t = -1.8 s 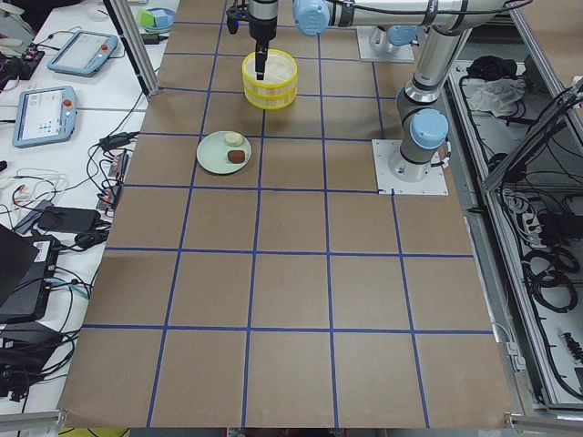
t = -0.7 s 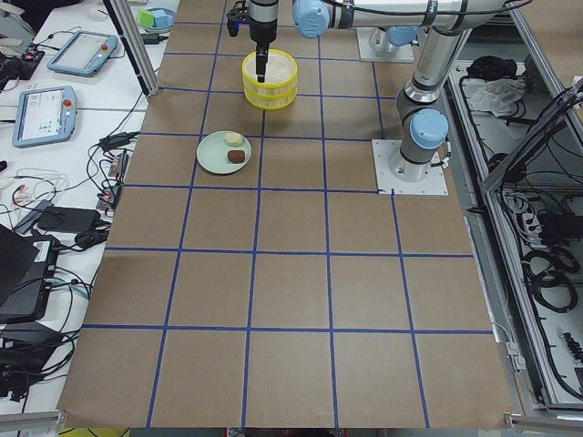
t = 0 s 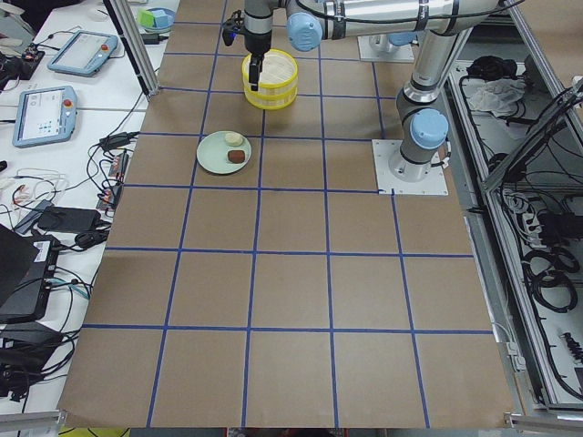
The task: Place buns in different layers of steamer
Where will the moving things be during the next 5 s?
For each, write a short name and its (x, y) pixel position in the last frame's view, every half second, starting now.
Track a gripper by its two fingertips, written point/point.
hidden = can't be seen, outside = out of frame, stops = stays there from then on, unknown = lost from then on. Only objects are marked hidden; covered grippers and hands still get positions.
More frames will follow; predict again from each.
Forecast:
pale yellow bun: (233, 139) (233, 139) (233, 139) (233, 139) (233, 139) (233, 139) (233, 139) (234, 139) (234, 139) (233, 137) (233, 121)
yellow steamer layer: (270, 72) (270, 72) (270, 72) (270, 72) (270, 72) (270, 72) (269, 71) (268, 70) (268, 65) (266, 47) (267, 27)
robot's left gripper: (254, 92)/(258, 74) (242, 102)/(249, 85) (236, 109)/(244, 92) (227, 123)/(236, 106) (219, 133)/(228, 115) (222, 143)/(230, 125) (224, 146)/(231, 128) (225, 146)/(231, 132) (226, 146)/(231, 134) (226, 138)/(227, 136) (220, 119)/(220, 117)
robot's right gripper: outside outside outside outside (271, 18)/(274, 7) (270, 46)/(273, 34) (270, 58)/(273, 46) (272, 58)/(273, 54) (273, 53)/(273, 52) (269, 27)/(269, 26) outside

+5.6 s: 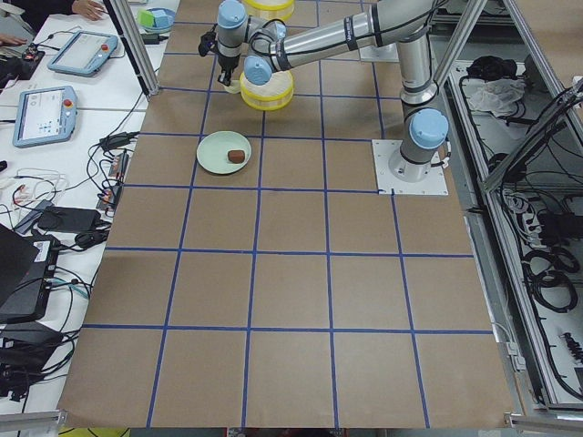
pale yellow bun: (233, 86) (245, 83) (257, 79) (261, 79) (262, 81) (262, 81) hidden hidden hidden hidden hidden
yellow steamer layer: (268, 2) (268, 3) (269, 3) hidden hidden hidden hidden hidden (267, 58) (267, 62) (267, 66)
robot's left gripper: (227, 85)/(228, 84) (241, 79)/(242, 78) (257, 81)/(258, 80) (251, 80)/(257, 68) (240, 87)/(245, 70) (234, 115)/(236, 95) (226, 141)/(229, 121) (223, 156)/(226, 137) (226, 163)/(229, 146) (228, 165)/(231, 148) (230, 165)/(233, 150)
robot's right gripper: outside outside outside outside outside outside outside (265, 13)/(265, 12) (269, 40)/(269, 39) (271, 50)/(271, 49) (271, 52)/(271, 51)

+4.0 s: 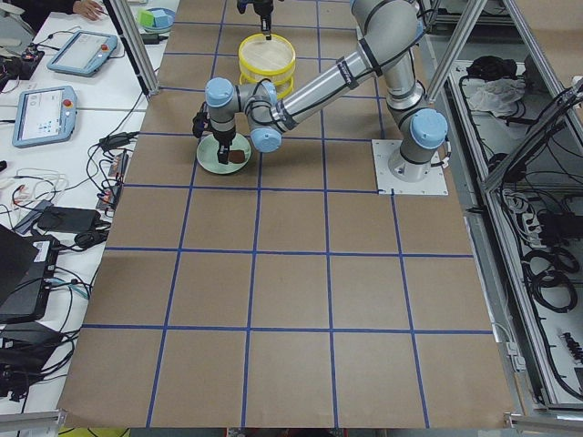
brown bun: (236, 157) (236, 157) (237, 157) (236, 154) (232, 143) (232, 125) (236, 103) (241, 81) (247, 68) (254, 66) (261, 65)
yellow steamer layer: (267, 58) (267, 62) (267, 66) (267, 70) stops
robot's left gripper: (226, 164)/(229, 146) (228, 165)/(231, 148) (231, 165)/(233, 151) (231, 158)/(232, 154) (226, 147)/(227, 143) (222, 129)/(223, 126) (226, 102)/(226, 99) (234, 80)/(235, 77) (246, 65)/(246, 63) (254, 63)/(254, 60) (258, 69)/(259, 66)
robot's right gripper: (269, 42)/(269, 40) (271, 50)/(271, 49) (271, 52)/(271, 51) (268, 54)/(268, 53) (267, 55)/(267, 53) (266, 56)/(267, 55) (267, 56)/(267, 55) (268, 58)/(269, 53) (266, 50)/(267, 36) (269, 14)/(270, 3) outside

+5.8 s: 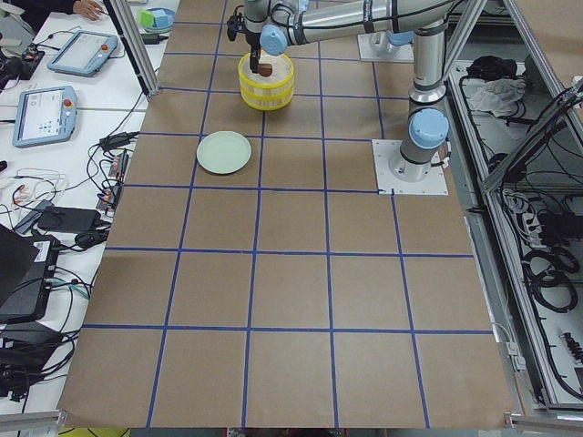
robot's left gripper: (255, 74)/(258, 56) (247, 81)/(251, 64) (251, 85)/(253, 67) (259, 93)/(260, 76) (263, 88)/(265, 72) (265, 84)/(268, 67) stops

